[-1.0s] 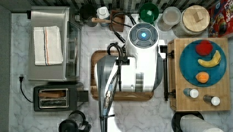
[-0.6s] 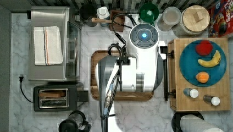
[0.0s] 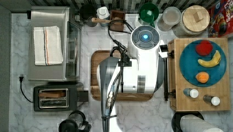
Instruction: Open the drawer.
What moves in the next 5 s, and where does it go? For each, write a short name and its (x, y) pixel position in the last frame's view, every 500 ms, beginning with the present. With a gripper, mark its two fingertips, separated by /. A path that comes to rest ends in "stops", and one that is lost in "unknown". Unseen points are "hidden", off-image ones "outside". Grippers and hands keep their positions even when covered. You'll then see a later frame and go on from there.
gripper: (146, 69)/(129, 60) (155, 61)/(136, 58) (179, 55)/(160, 53) (174, 70)/(157, 67) (161, 75)/(145, 74) (158, 74)/(142, 74) (165, 71)/(149, 71) (167, 68)/(150, 68) (169, 66)/(152, 65) (174, 68)/(158, 67) (171, 68)/(155, 67)

